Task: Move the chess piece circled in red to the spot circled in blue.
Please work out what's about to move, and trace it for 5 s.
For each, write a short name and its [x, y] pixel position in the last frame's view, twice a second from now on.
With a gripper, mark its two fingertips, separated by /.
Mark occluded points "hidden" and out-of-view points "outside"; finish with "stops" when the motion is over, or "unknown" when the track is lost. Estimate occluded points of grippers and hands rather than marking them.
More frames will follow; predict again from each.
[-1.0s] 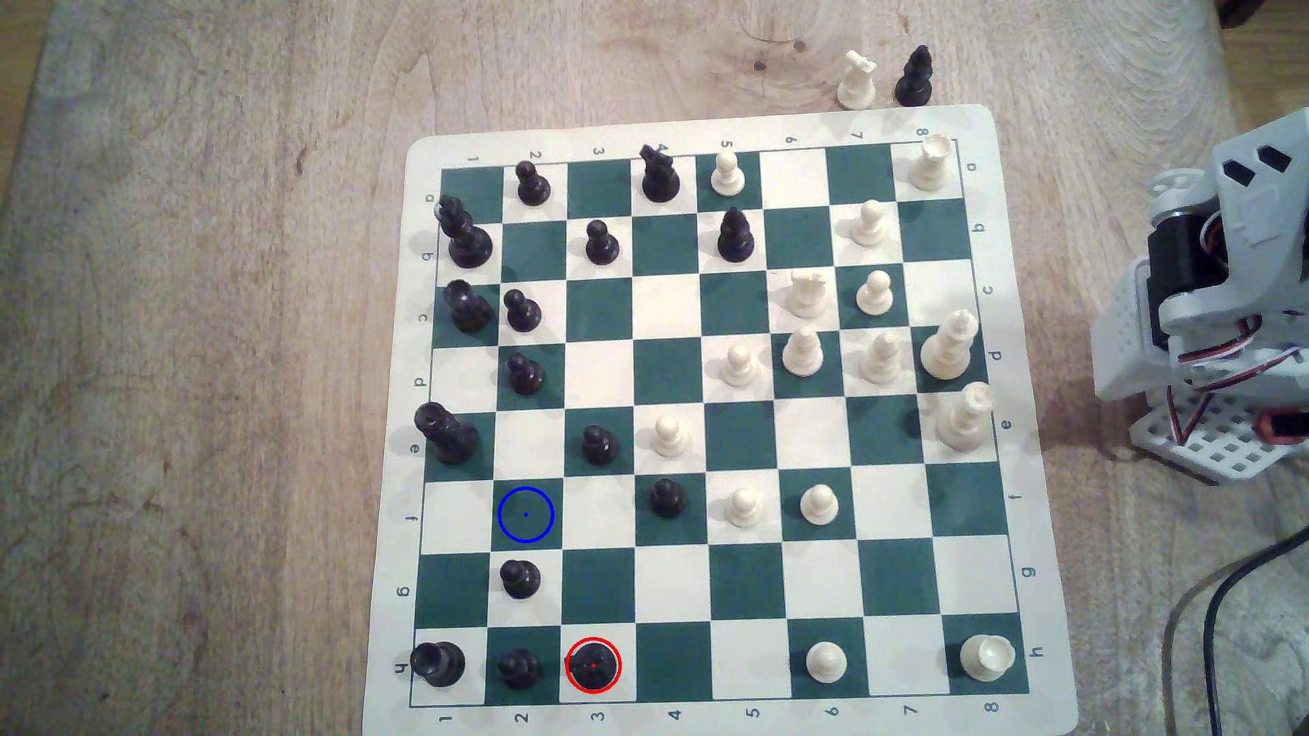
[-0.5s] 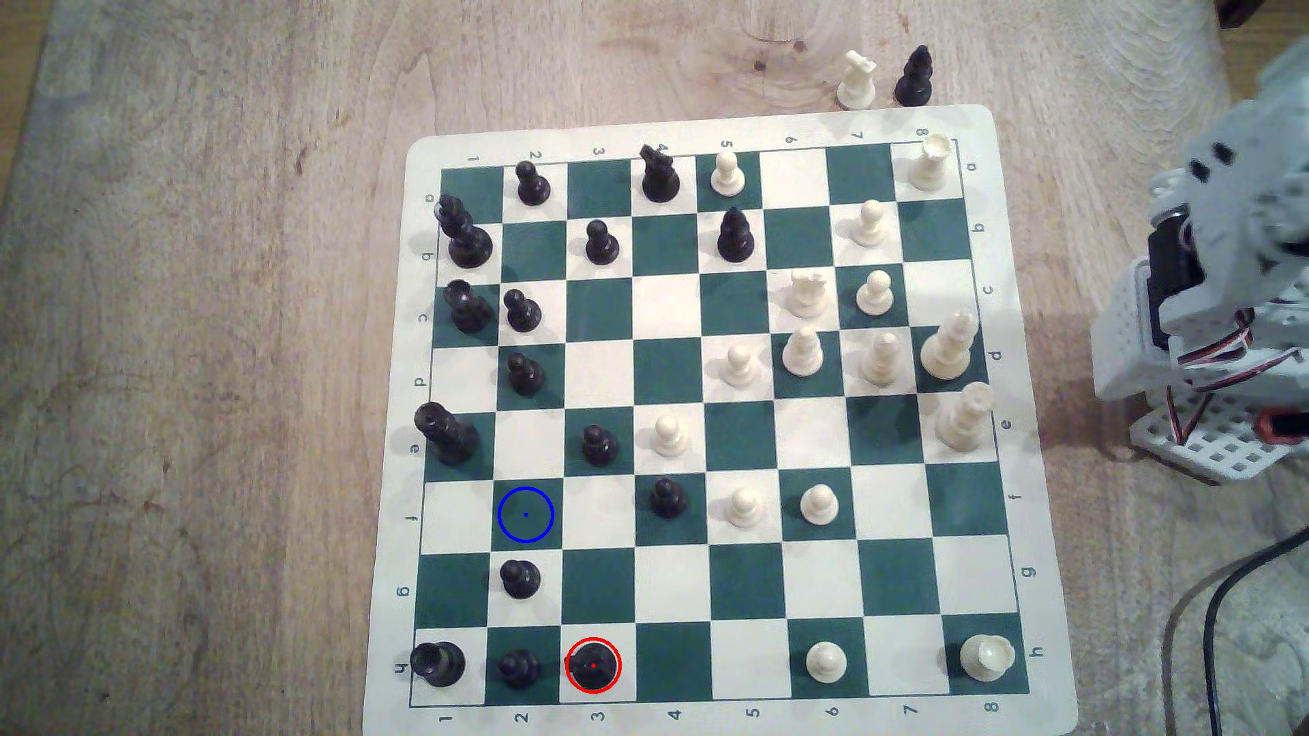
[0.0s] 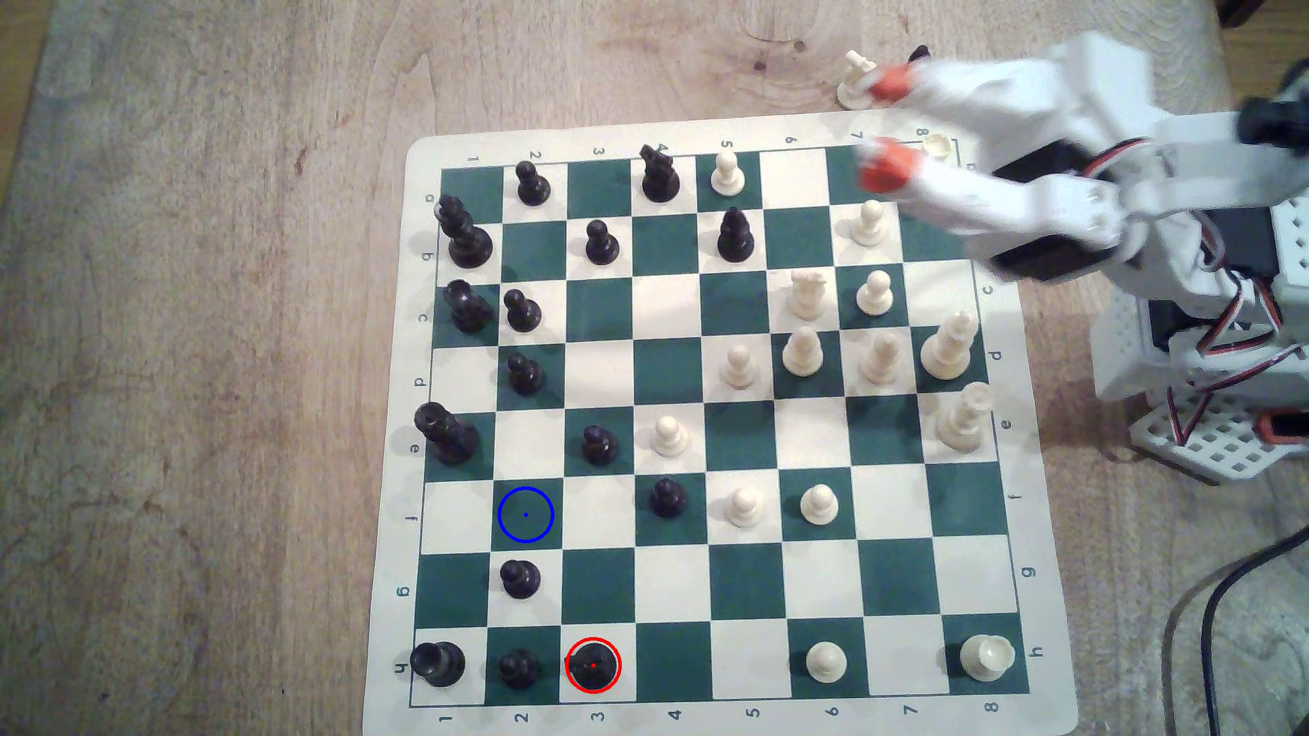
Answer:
black chess knight: [593, 664] [593, 664] [593, 664] [593, 664] [593, 664] [593, 664] [593, 664] [590, 656] [582, 656] [543, 571] [504, 514]
gripper: [810, 113]/[808, 141] [671, 319]/[671, 319] [641, 544]/[641, 547] [627, 619]/[631, 639] [614, 648]/[622, 689] [597, 646]/[604, 684] [586, 654]/[592, 687] [590, 659]/[592, 666] [587, 652]/[588, 658] [550, 595]/[551, 601] [510, 512]/[510, 518]

